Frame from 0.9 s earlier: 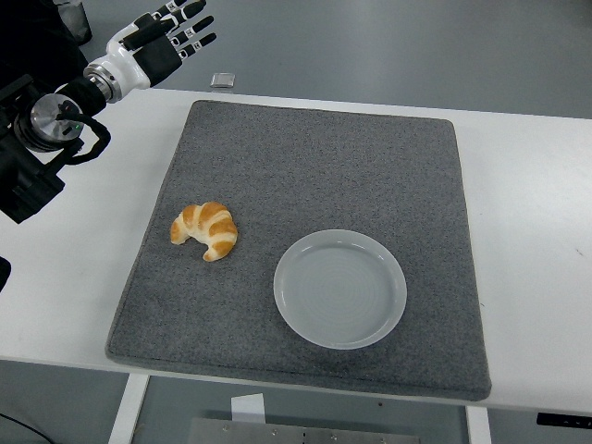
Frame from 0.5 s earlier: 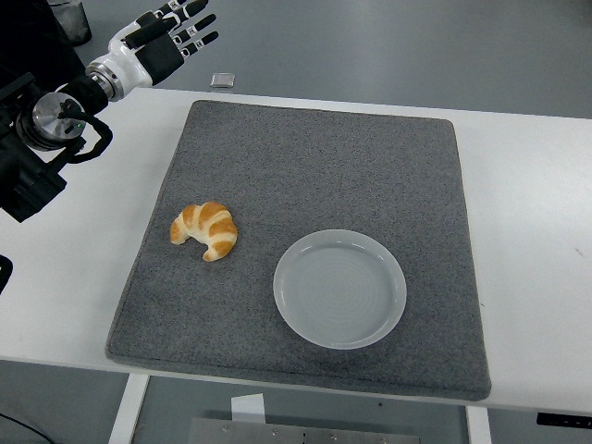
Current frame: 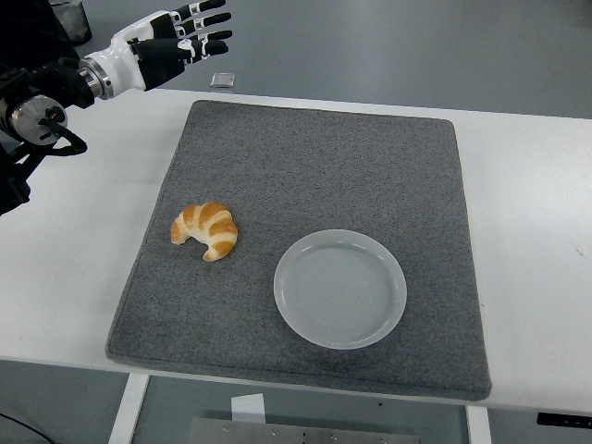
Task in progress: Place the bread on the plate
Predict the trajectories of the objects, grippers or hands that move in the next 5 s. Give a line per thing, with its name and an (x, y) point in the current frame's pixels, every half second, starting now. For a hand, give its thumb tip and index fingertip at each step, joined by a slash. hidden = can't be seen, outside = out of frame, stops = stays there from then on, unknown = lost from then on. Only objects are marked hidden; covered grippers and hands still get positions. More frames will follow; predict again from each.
croissant: (205, 229) (205, 229) (205, 229) (205, 229) (205, 229) (205, 229) (207, 229) (210, 223) (217, 195) (230, 134) (262, 95)
white and black robot hand: (227, 48)/(225, 3) (213, 114)/(231, 49) (212, 169)/(242, 99) (196, 206)/(235, 139) (198, 237)/(238, 174) (206, 247)/(250, 187) (210, 247)/(251, 198) (214, 240)/(244, 210) (221, 210)/(246, 189) (234, 151)/(262, 127) (266, 113)/(299, 88)

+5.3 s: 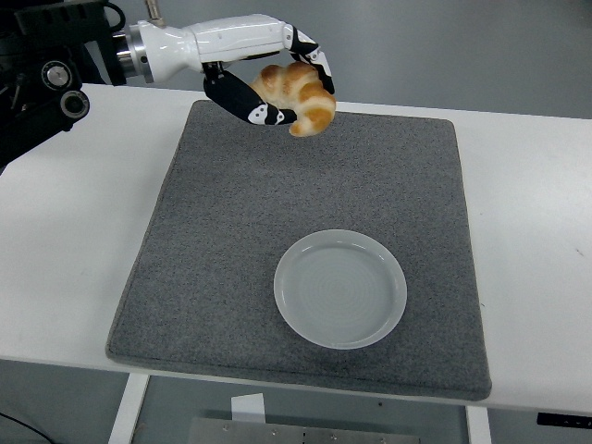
croissant: (293, 97) (351, 150) (369, 213) (356, 253) (350, 278) (346, 283) (345, 282) (344, 276) stops
white and black robot hand: (296, 117)/(333, 92) (352, 170)/(392, 152) (368, 231)/(407, 220) (357, 267)/(391, 258) (352, 290)/(383, 282) (346, 295)/(377, 287) (342, 293)/(386, 276) (333, 287)/(406, 245) (334, 212)/(394, 138) (304, 134)/(338, 42) (251, 79)/(263, 4)

